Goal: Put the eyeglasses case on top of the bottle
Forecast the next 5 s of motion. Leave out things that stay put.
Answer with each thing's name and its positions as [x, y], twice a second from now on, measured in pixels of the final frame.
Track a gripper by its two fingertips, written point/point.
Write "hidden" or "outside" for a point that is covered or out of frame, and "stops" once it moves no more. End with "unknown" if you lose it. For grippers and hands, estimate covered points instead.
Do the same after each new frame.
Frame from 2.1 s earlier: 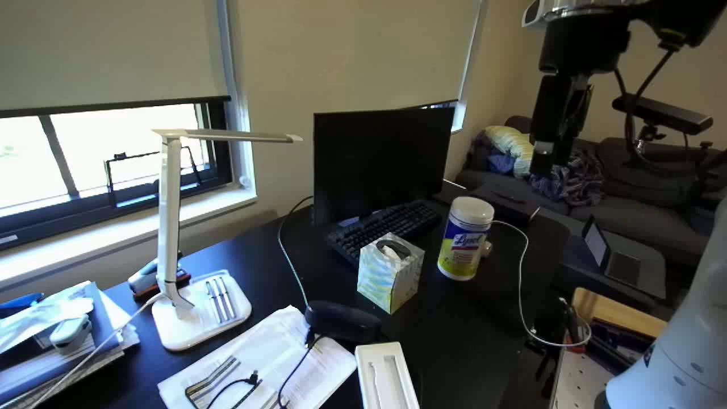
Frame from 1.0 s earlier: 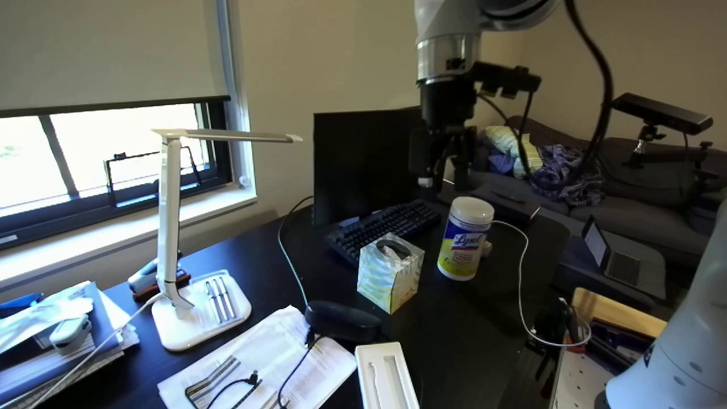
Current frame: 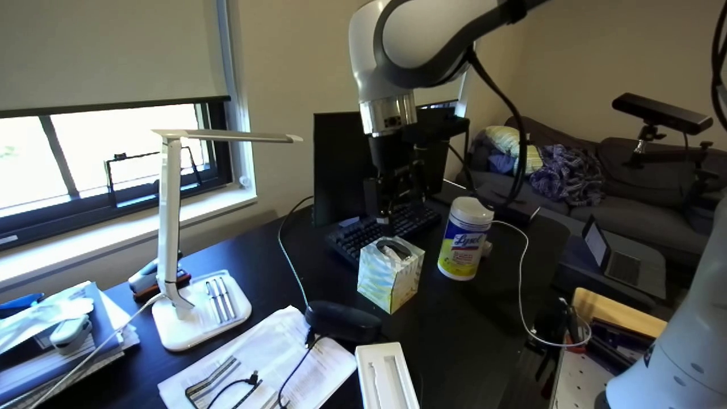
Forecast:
black robot gripper: [385, 234]/[418, 216] [355, 265]/[386, 246] [343, 287]/[373, 265] [333, 309]/[360, 283] [324, 328]/[350, 299] [322, 330]/[347, 301] [322, 330]/[346, 302] [325, 328]/[348, 301] stops

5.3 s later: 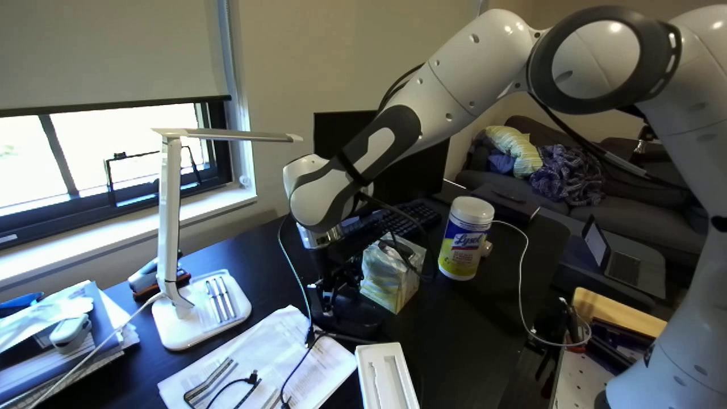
black eyeglasses case: [344, 316] [344, 311] [326, 306] [317, 291] [349, 256] [408, 230] [467, 210] [483, 199] [476, 198] [477, 193] [478, 186]
black robot gripper: [327, 324]/[349, 298] [326, 320]/[345, 295] [305, 314]/[328, 291] [295, 298]/[321, 276] [325, 260]/[354, 243] [382, 231]/[414, 219] [435, 207]/[471, 198] [453, 190]/[489, 186] [452, 184]/[491, 186] [453, 181]/[492, 185] [456, 175]/[494, 183]

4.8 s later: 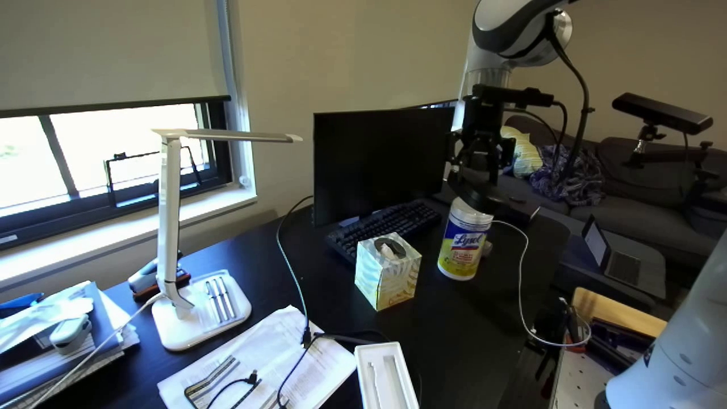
black robot gripper: [453, 178]/[492, 184] [461, 170]/[497, 182] [461, 169]/[496, 185] [463, 171]/[498, 187] [464, 172]/[499, 186] [462, 176]/[497, 189] [457, 180]/[493, 191] [457, 183]/[492, 192] [455, 182]/[493, 192] [448, 179]/[492, 190] [434, 174]/[482, 183]

